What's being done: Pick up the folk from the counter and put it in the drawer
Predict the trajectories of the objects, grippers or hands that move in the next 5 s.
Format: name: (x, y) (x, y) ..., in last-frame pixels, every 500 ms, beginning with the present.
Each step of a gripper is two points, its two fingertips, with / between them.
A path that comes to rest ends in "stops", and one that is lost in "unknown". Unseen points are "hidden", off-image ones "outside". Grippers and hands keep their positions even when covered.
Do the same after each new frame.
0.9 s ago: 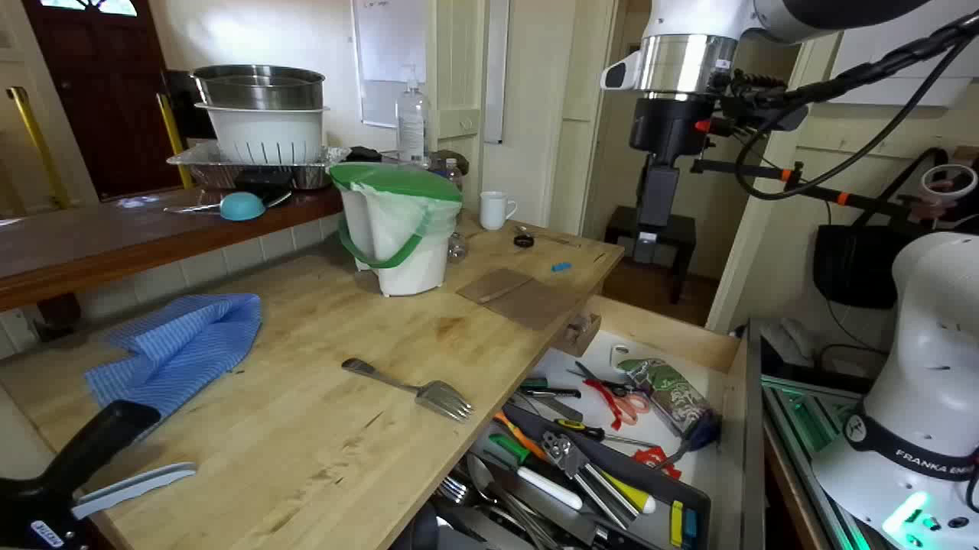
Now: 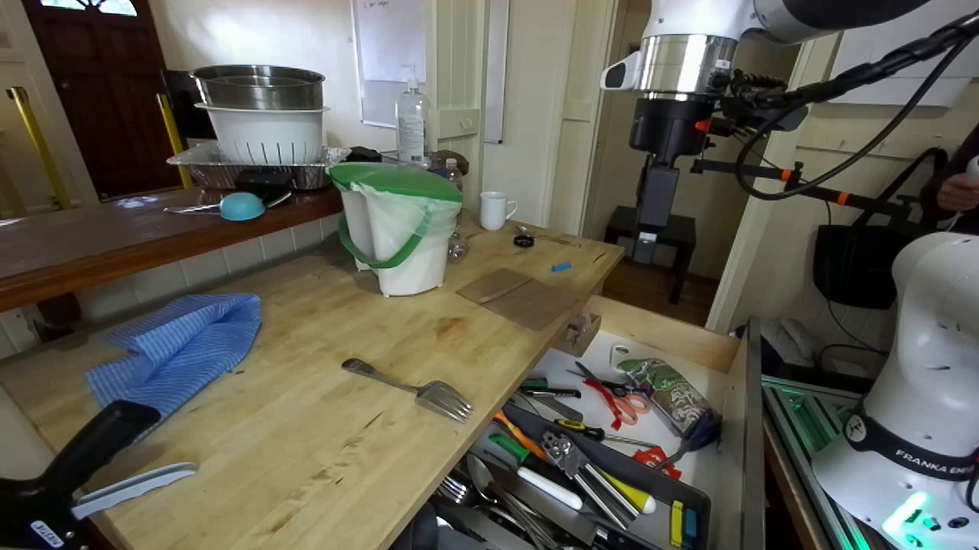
large metal fork: (415, 391) (415, 391) (415, 391) (415, 391) (415, 391) (415, 391) (415, 391) (415, 391) (415, 391) (429, 377) (447, 361)
gripper: (639, 239)/(640, 261) (587, 234)/(575, 252) (514, 261)/(486, 281) (481, 290)/(445, 314) (480, 297)/(443, 321) (478, 331)/(445, 359) (457, 343)/(424, 374) (435, 354)/(406, 382) (423, 370)/(400, 394) (414, 379)/(410, 383) (443, 358)/(440, 362)

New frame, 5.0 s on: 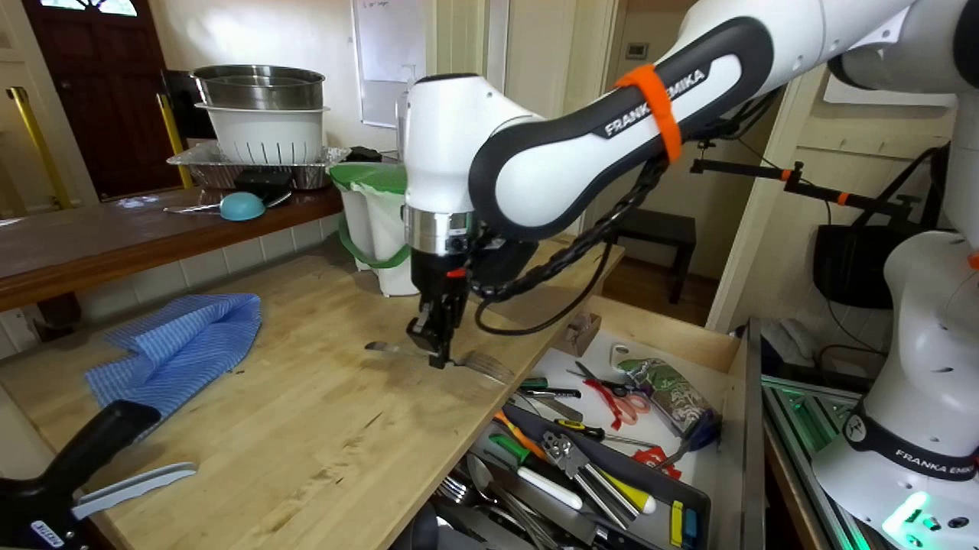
large metal fork: (447, 361) (547, 354) (599, 359) (620, 378) (620, 407) (621, 435) (615, 458) (593, 466) (572, 475) (549, 497) (547, 511)
gripper: (443, 358)/(440, 362) (548, 354)/(548, 358) (590, 356)/(592, 360) (625, 375)/(628, 378) (629, 400)/(631, 404) (624, 408)/(625, 412) (607, 464)/(608, 469) (575, 468)/(573, 473) (570, 465)/(567, 469) (540, 479)/(538, 484) (544, 475)/(529, 504)

